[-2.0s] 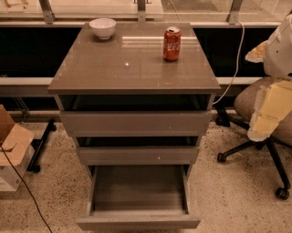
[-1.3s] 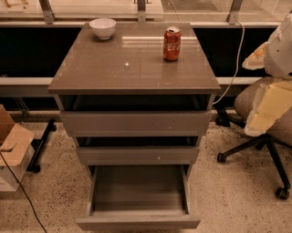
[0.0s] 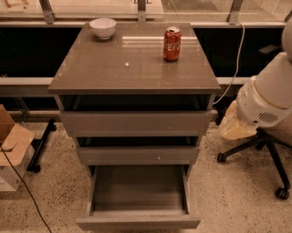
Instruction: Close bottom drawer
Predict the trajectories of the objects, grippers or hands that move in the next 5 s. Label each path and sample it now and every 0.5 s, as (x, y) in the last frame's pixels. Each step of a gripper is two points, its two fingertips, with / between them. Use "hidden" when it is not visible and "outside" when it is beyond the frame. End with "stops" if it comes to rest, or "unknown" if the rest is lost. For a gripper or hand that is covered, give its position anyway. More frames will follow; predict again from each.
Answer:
white robot gripper with yellow fingers: (220, 129)/(224, 136) (216, 140)/(219, 146) (211, 151)/(213, 157) (207, 160)/(210, 166) (205, 170)/(207, 175) (203, 180)/(205, 184) (202, 188)/(203, 193) (200, 190)/(202, 194) (197, 195)/(198, 199) (194, 199)/(195, 203) (190, 204)/(192, 207)

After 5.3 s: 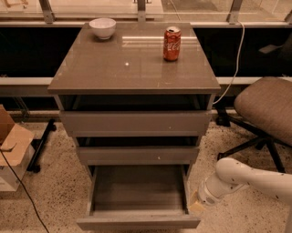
gray drawer: (139, 197) (139, 197) (139, 197) (139, 196) (139, 195) (139, 195) (139, 194) (139, 185) (139, 182) (139, 180) (139, 176)
white robot gripper with yellow fingers: (188, 207)/(190, 210) (186, 211)/(188, 214) (184, 215)/(185, 218) (182, 218)/(184, 222) (181, 220)/(183, 224) (180, 222)/(182, 226) (178, 223)/(180, 227) (175, 218)/(177, 222) (172, 214)/(174, 217) (169, 208)/(171, 211) (165, 199)/(167, 203)

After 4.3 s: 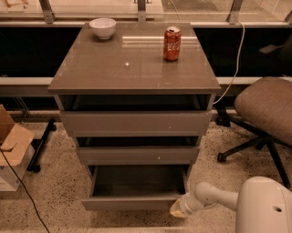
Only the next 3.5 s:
gray drawer: (139, 182) (139, 177) (139, 174) (139, 171) (139, 167) (139, 165) (139, 164) (139, 162)
white robot gripper with yellow fingers: (170, 211)/(172, 214) (166, 202)/(168, 205) (165, 196)/(166, 199) (164, 191)/(165, 194) (164, 186)/(164, 189) (163, 184)/(164, 186) (164, 180)/(162, 193) (165, 177)/(161, 200)

